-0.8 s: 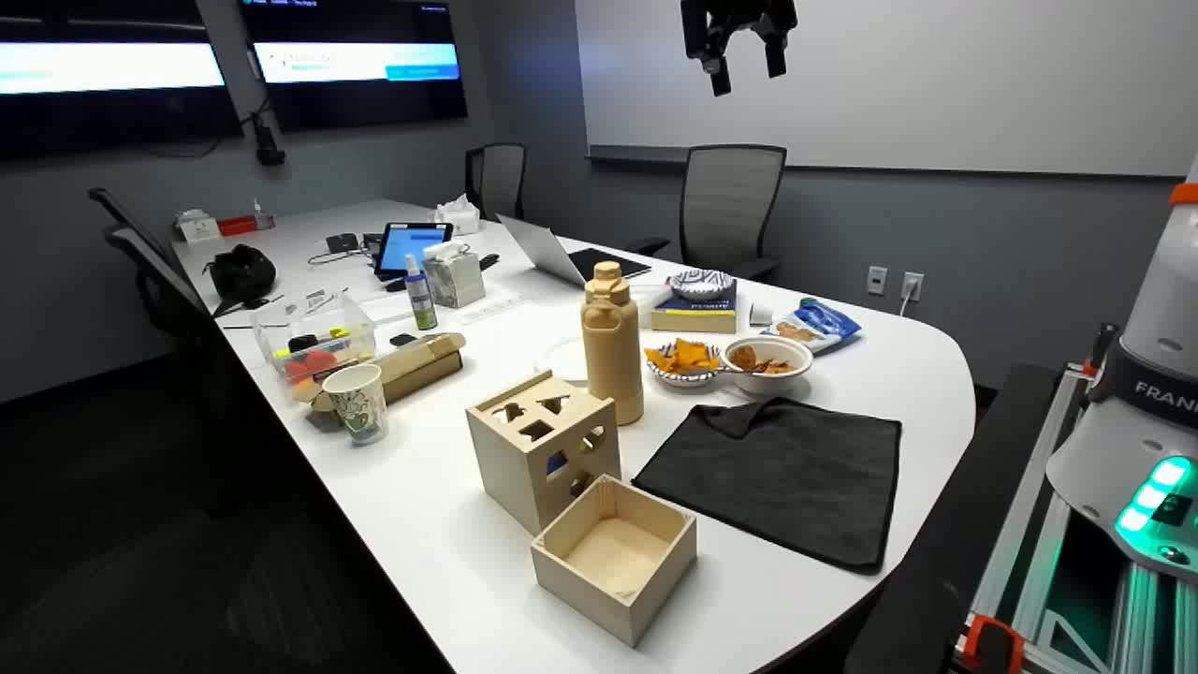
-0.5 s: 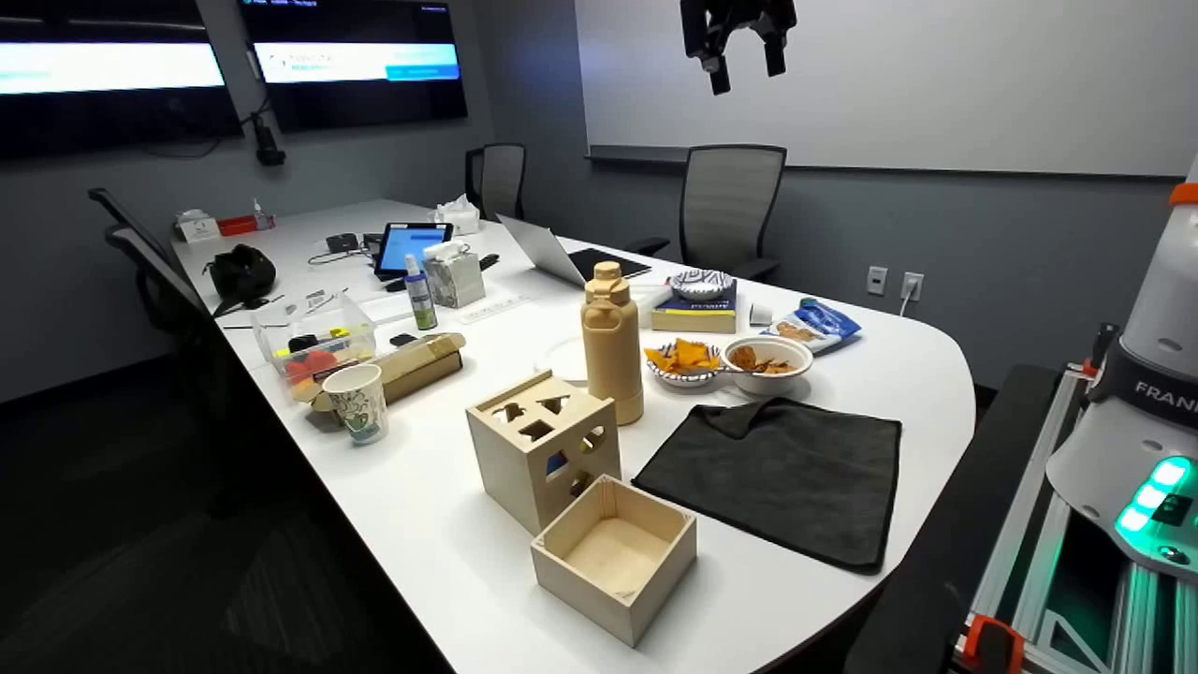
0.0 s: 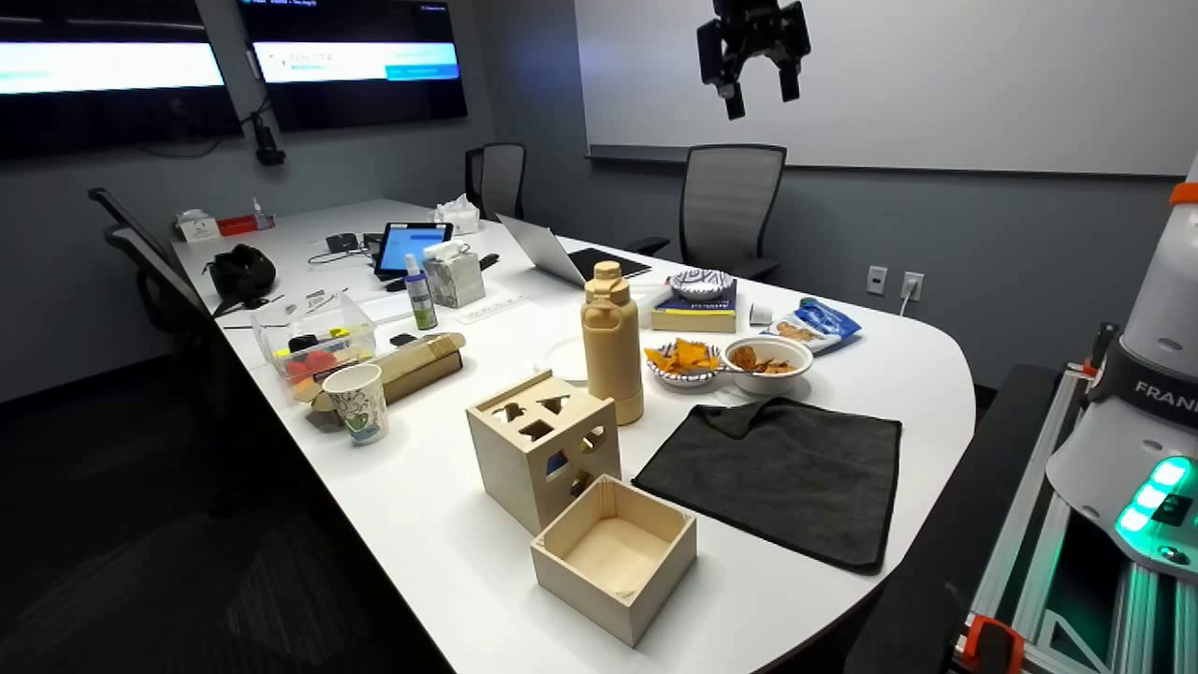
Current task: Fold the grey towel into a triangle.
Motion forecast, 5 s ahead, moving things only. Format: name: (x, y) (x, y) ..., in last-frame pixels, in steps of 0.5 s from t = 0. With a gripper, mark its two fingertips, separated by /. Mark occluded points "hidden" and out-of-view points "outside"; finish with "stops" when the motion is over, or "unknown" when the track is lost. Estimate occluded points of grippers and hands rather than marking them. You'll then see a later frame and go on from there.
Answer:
dark grey towel: (784, 476) (784, 476) (784, 476) (784, 476) (784, 476) (784, 476) (788, 475) (800, 472) (811, 462) (815, 456) (798, 463)
gripper: (790, 101)/(740, 118) (824, 207)/(776, 220) (863, 312)/(816, 323) (896, 367)/(846, 376) (909, 398)/(858, 406) (902, 421)/(851, 427) (902, 430)/(856, 434) (883, 434)/(868, 435) (880, 415)/(874, 415) (874, 391)/(868, 392) (808, 395)/(803, 398)

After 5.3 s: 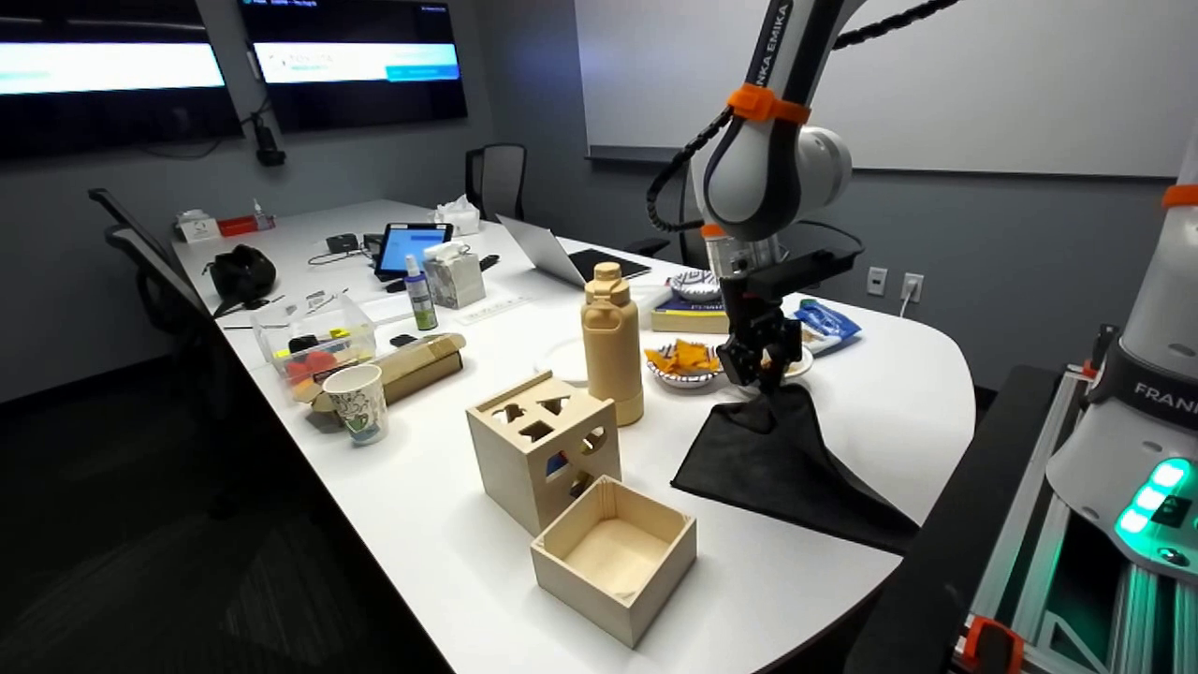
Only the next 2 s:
gripper: (773, 395)/(768, 397) (742, 417)/(737, 420) (726, 443)/(722, 445) (726, 445)/(704, 458) (715, 423)/(681, 440)

